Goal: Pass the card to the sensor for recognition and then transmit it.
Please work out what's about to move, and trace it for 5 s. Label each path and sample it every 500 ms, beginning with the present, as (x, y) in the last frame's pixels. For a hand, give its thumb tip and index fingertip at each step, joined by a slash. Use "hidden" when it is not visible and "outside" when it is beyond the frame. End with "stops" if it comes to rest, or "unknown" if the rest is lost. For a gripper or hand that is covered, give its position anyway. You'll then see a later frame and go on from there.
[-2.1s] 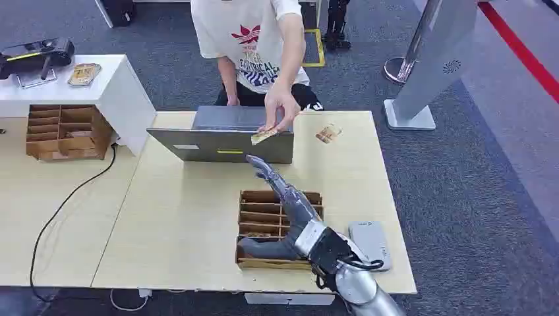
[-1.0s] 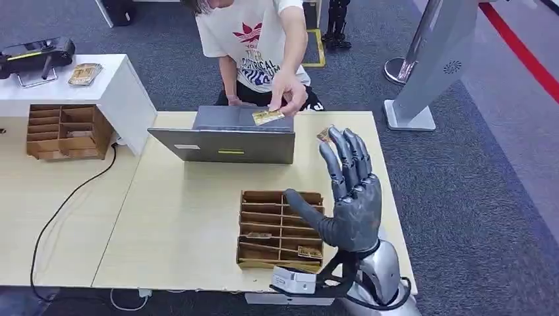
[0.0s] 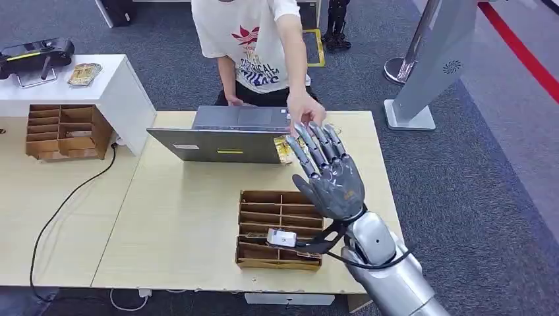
gold card: (285, 149) (287, 163) (305, 166) (322, 169) (341, 177) (358, 194) (373, 207) (388, 209) (387, 213) (380, 219) (376, 222)
gold card: (328, 134) (328, 134) (328, 134) (328, 134) (328, 133) (326, 131) (324, 130) (323, 127) (332, 118) (342, 113) (335, 120)
robot hand: (294, 177)/(287, 138) (298, 175)/(286, 141) (319, 176)/(309, 151) (340, 176)/(333, 161) (359, 182)/(355, 173) (372, 198)/(371, 189) (385, 211)/(385, 203) (400, 213)/(399, 205) (399, 215)/(396, 207) (391, 220)/(386, 212) (383, 222)/(381, 212)
human hand on the right: (293, 134)/(301, 136) (293, 145)/(301, 147) (305, 134)/(314, 138) (318, 123)/(326, 129) (324, 119)/(334, 128) (321, 123)/(334, 132) (324, 121)/(334, 130) (327, 118)/(334, 130) (339, 113)/(336, 122) (352, 112)/(336, 117) (336, 118)/(333, 124)
human hand on the left: (242, 103)/(249, 107) (240, 103)/(243, 107) (240, 104)/(240, 108) (240, 104)/(237, 109) (240, 105)/(237, 110) (243, 104)/(245, 108) (244, 104)/(248, 107) (243, 104)/(244, 109) (244, 104)/(247, 108) (241, 105)/(238, 111) (241, 105)/(238, 111)

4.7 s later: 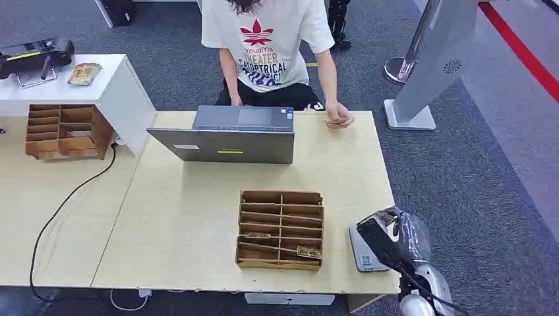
gold card: (378, 221) (375, 223) (374, 228) (373, 232) (370, 232) (367, 231) stops
gold card: (339, 120) (332, 120) (331, 121) (331, 120) (330, 119) (330, 119) (330, 119) (330, 120) (318, 129) (318, 137) (319, 141)
robot hand: (389, 222)/(383, 213) (380, 223)/(379, 212) (380, 227)/(378, 217) (380, 230)/(377, 221) (377, 230)/(375, 220) (373, 230)/(371, 219) stops
human hand on the right: (348, 119)/(331, 125) (328, 118)/(335, 123) (327, 118)/(334, 124) (326, 119)/(333, 123) (326, 118)/(330, 124) (325, 118)/(328, 124) (324, 118)/(327, 124) (325, 119)/(328, 124) (321, 121)/(326, 126) (320, 129)/(329, 131) (319, 133)/(330, 134)

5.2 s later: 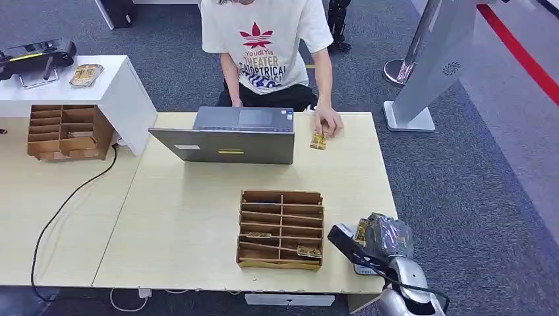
gold card: (363, 231) (363, 231) (363, 231) (363, 231) (363, 231) (364, 231) (385, 205) (389, 189) (352, 167) (314, 144) hidden
robot hand: (370, 230)/(368, 220) (370, 230)/(368, 220) (370, 230)/(368, 220) (370, 230)/(368, 220) (370, 230)/(368, 220) (371, 230)/(369, 220) (393, 207)/(394, 198) (404, 194)/(401, 186) (365, 170)/(363, 161) (327, 147)/(326, 136) (306, 140)/(314, 120)
human hand on the right: (319, 133)/(329, 134) (317, 134)/(328, 134) (317, 134)/(328, 135) (316, 134)/(328, 135) (316, 134)/(328, 135) (316, 134)/(328, 135) (316, 133)/(328, 134) (320, 130)/(331, 130) (304, 124)/(315, 139) (288, 118)/(298, 148) (290, 118)/(299, 147)

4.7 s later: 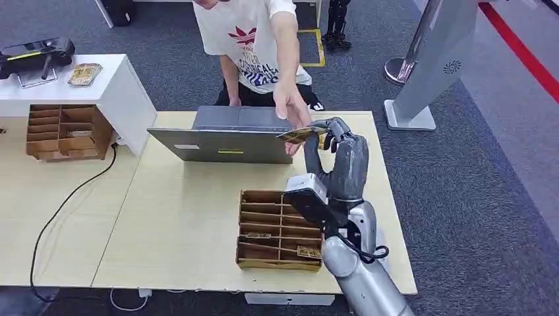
gold card: (300, 134) hidden hidden hidden hidden hidden (330, 137) (324, 148) (319, 149) stops
robot hand: (312, 137)/(311, 126) (302, 142)/(316, 116) (293, 146)/(320, 106) (283, 151)/(325, 96) (291, 182)/(333, 124) (300, 213)/(342, 152) (304, 236)/(344, 173) (300, 247)/(339, 182) (305, 248)/(317, 210) (307, 261)/(300, 254) (292, 279)/(291, 262)
human hand on the right: (282, 116)/(292, 151) (295, 119)/(304, 144) (308, 122)/(317, 137) (321, 125)/(329, 130) (324, 128)/(332, 129) (327, 130)/(335, 128) (327, 133)/(335, 130) (322, 137)/(331, 137) (320, 141)/(331, 141) (319, 141)/(328, 138) (319, 136)/(328, 135)

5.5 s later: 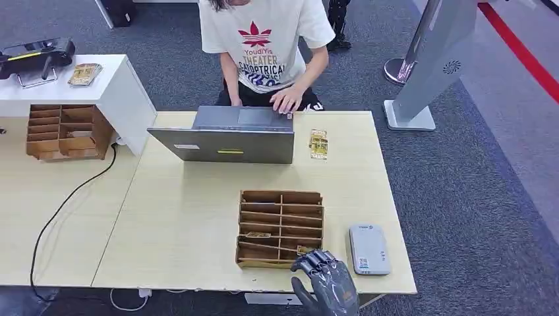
robot hand: (295, 279)/(293, 266) (298, 270)/(296, 256) (301, 261)/(299, 246) (304, 255)/(301, 238) (302, 258)/(300, 234) (300, 262)/(299, 231) (300, 265)/(298, 237) (301, 268)/(298, 244) (302, 266)/(299, 242) (304, 262)/(300, 243) (307, 258)/(303, 250)
human hand on the right: (272, 100)/(276, 110) (267, 101)/(270, 112) (262, 102)/(265, 114) (262, 105)/(265, 117) (282, 118)/(289, 129) (301, 132)/(313, 140) (307, 134)/(317, 141) stops
human hand on the left: (242, 105)/(238, 110) (242, 105)/(238, 110) (242, 105)/(238, 110) (242, 105)/(238, 110) (242, 105)/(238, 110) (242, 105)/(238, 110) (243, 105)/(241, 110) (244, 104)/(245, 109) (244, 102)/(249, 106) (243, 102)/(247, 106) (243, 104)/(241, 110)

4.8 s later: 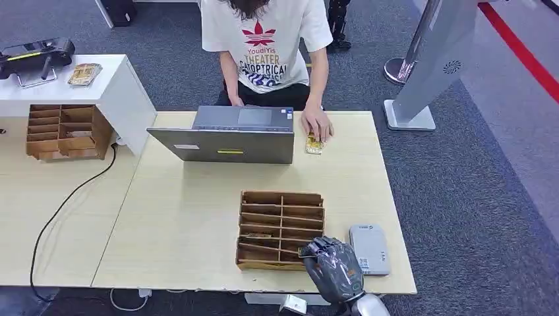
gold card: (310, 252) (310, 253) (306, 243) (301, 230) (305, 225) (305, 225) (310, 211) (302, 178) (279, 127) (281, 99) (289, 99)
robot hand: (307, 258)/(302, 251) (307, 258)/(304, 250) (307, 245)/(305, 237) (313, 232)/(311, 224) (322, 226)/(321, 217) (322, 226)/(321, 217) (327, 213)/(325, 203) (315, 179)/(315, 169) (283, 129)/(282, 119) (282, 103)/(279, 92) (289, 101)/(287, 91)
human hand on the right: (307, 134)/(317, 141) (307, 134)/(317, 141) (307, 134)/(317, 141) (307, 134)/(317, 141) (307, 134)/(317, 141) (307, 134)/(317, 141) (307, 133)/(319, 139) (306, 134)/(314, 139) (288, 106)/(296, 114) (267, 102)/(282, 109) (278, 103)/(293, 106)

